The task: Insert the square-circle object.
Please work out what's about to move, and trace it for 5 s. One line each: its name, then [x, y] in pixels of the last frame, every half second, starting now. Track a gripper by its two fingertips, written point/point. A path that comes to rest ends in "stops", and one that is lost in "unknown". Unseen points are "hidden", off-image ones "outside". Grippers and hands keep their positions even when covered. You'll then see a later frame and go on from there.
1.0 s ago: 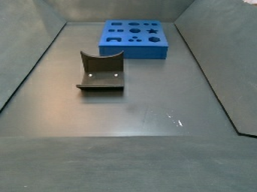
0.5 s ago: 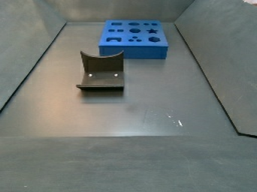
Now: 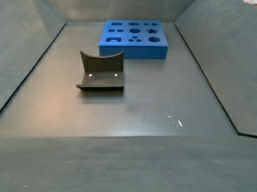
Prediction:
red square-circle peg: hidden hidden [142, 0] [145, 1] [149, 4] [151, 8] [153, 11] [156, 14] [156, 17] [156, 19] [153, 20]
blue shape-sorter board: [134, 39] [134, 39] [134, 39] [134, 39] [134, 39] [134, 39] [134, 39] [136, 39] [138, 39] [139, 38] [136, 38]
robot gripper: outside outside outside outside [152, 2]/[151, 0] [153, 5]/[152, 3] [154, 9]/[153, 7] [156, 12]/[156, 10] [157, 15]/[156, 13] [156, 18]/[155, 16] [154, 18]/[153, 16]

